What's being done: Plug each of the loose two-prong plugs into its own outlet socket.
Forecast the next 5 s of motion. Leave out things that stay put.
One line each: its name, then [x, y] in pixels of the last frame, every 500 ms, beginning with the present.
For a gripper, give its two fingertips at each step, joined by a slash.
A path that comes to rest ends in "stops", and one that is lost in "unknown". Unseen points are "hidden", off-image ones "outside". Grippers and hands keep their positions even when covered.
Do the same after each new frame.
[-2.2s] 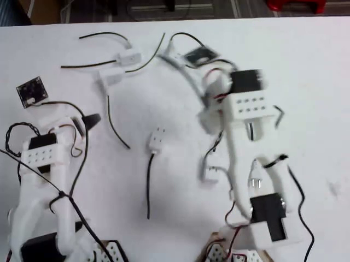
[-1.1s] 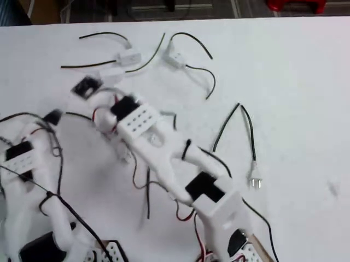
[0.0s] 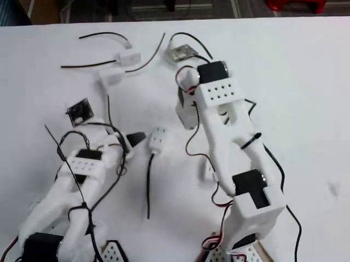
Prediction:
white two-prong plug with black cord: [121, 150] [121, 150] [121, 150] [121, 150] [121, 150] [121, 150] [121, 150] [121, 150] [122, 150] [123, 149] [123, 141]
left gripper: [117, 126]/[145, 135] [112, 119]/[141, 124] [110, 125]/[138, 128] [108, 136]/[136, 138] [107, 142]/[135, 139] [108, 146]/[137, 141] [110, 152]/[141, 146] [112, 155]/[142, 147] [115, 156]/[141, 148] [120, 154]/[134, 152] [119, 147]/[134, 146]
right gripper: [181, 117]/[193, 113] [193, 123]/[204, 119] [199, 130]/[209, 129] [201, 139]/[210, 143] [200, 141]/[209, 145] [200, 142]/[208, 147] [200, 145]/[209, 150] [202, 148]/[211, 153] [207, 150]/[216, 155] [222, 147]/[231, 153] [226, 147]/[236, 154]

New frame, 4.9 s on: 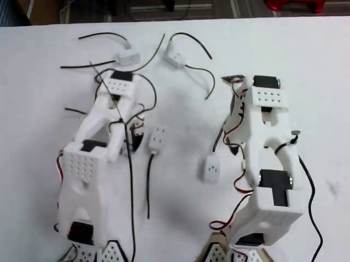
white two-prong plug with black cord: [124, 146] [122, 121] [61, 131] [54, 137] [48, 143] [41, 147] [35, 142] [40, 109] [74, 74] [110, 75] [105, 84]
left gripper: [120, 152]/[134, 151] [118, 128]/[132, 127] [57, 136]/[69, 138] [50, 142]/[62, 145] [43, 147]/[54, 151] [37, 151]/[47, 155] [31, 146]/[42, 150] [35, 115]/[46, 119] [70, 79]/[82, 84] [107, 74]/[118, 76] [104, 85]/[112, 79]
right gripper: [226, 147]/[236, 154] [226, 147]/[236, 154] [227, 147]/[236, 154] [227, 150]/[236, 157] [227, 152]/[236, 159] [227, 153]/[236, 161] [227, 153]/[236, 161] [227, 153]/[236, 161] [227, 154]/[235, 162] [223, 151]/[231, 158] [213, 142]/[222, 146]

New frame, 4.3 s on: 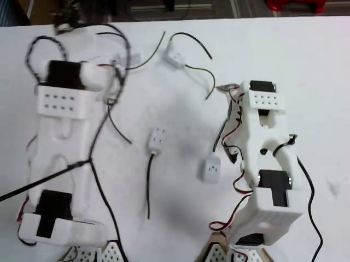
white two-prong plug with black cord: [112, 71] [107, 81] [102, 90] [75, 88] [63, 82] [76, 86] [82, 88] [87, 91] [114, 97] [96, 92] [93, 92]
left gripper: [109, 70]/[121, 75] [105, 81]/[115, 78] [102, 92]/[108, 81] [78, 91]/[78, 75] [68, 85]/[62, 71] [81, 88]/[74, 77] [87, 90]/[81, 80] [93, 92]/[88, 83] [119, 98]/[117, 90] [102, 93]/[98, 85] [97, 92]/[93, 84]
right gripper: [226, 155]/[234, 163] [217, 146]/[225, 151] [207, 137]/[217, 139] [201, 130]/[211, 130] [178, 132]/[187, 129] [149, 129]/[157, 124] [133, 112]/[142, 107] [118, 96]/[126, 91] [124, 72]/[132, 63] [120, 114]/[126, 104] [116, 96]/[123, 88]

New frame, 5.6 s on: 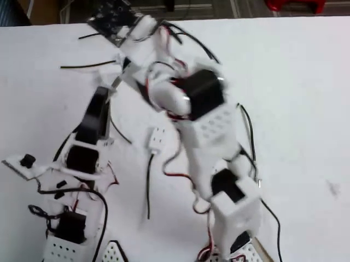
white two-prong plug with black cord: [106, 96] [110, 97] [121, 101] [126, 103] [133, 103] [137, 102] [130, 87] [122, 71] [115, 86] [116, 107] [147, 117]
left gripper: [107, 95]/[104, 87] [112, 96]/[110, 88] [123, 100]/[122, 92] [127, 102]/[127, 94] [134, 104]/[135, 96] [136, 105]/[138, 97] [130, 89]/[132, 81] [124, 73]/[125, 64] [120, 90]/[127, 88] [123, 110]/[136, 115] [150, 110]/[163, 112]
right gripper: [121, 73]/[127, 61] [125, 116]/[131, 104] [123, 110]/[131, 101] [128, 109]/[135, 99] [137, 106]/[143, 97] [161, 102]/[168, 89] [192, 123]/[200, 114] [222, 143]/[232, 138] [235, 157]/[245, 153] [243, 168]/[253, 165] [248, 176]/[257, 173]

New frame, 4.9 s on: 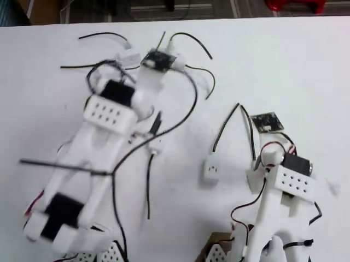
white two-prong plug with black cord: [144, 117] [157, 116] [166, 120] [161, 114] [161, 113] [162, 117] [163, 122] [164, 126] [157, 114] [147, 99] [131, 73]
white two-outlet socket with black cord: [157, 140] [157, 140] [157, 140] [157, 140] [157, 140] [158, 141] [160, 142] [162, 143] [155, 130] [145, 114] [129, 88]
left gripper: [148, 110]/[160, 113] [160, 109]/[172, 110] [168, 113]/[181, 114] [164, 108]/[177, 110] [164, 108]/[177, 110] [164, 113]/[178, 116] [164, 120]/[179, 124] [165, 127]/[181, 133] [156, 119]/[171, 124] [145, 107]/[159, 112] [129, 84]/[142, 87]
right gripper: [248, 175]/[257, 172] [247, 182]/[256, 180] stops

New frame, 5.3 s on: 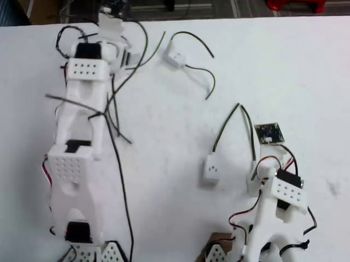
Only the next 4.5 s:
white two-prong plug with black cord: [115, 50] [121, 64] [126, 60] [127, 62] stops
white two-outlet socket with black cord: [114, 64] [118, 77] [120, 75] [122, 77] stops
white outlet socket with black cord: [212, 168] [212, 168] [212, 168] [212, 168] [212, 168] [212, 168] [212, 168] [219, 166] [225, 166] [223, 167]
left gripper: [113, 59]/[127, 61] [118, 70]/[132, 75] [113, 60]/[139, 63] [109, 77]/[136, 84] [104, 94]/[133, 105] [95, 122]/[126, 129] [91, 123]/[121, 127] stops
right gripper: [247, 182]/[256, 180] [247, 183]/[255, 181] [247, 183]/[255, 181] [233, 170]/[243, 168] [220, 157]/[230, 154] [197, 164]/[206, 160] [195, 172]/[205, 169] [209, 171]/[220, 168] [235, 164]/[245, 163] [249, 162]/[259, 161]

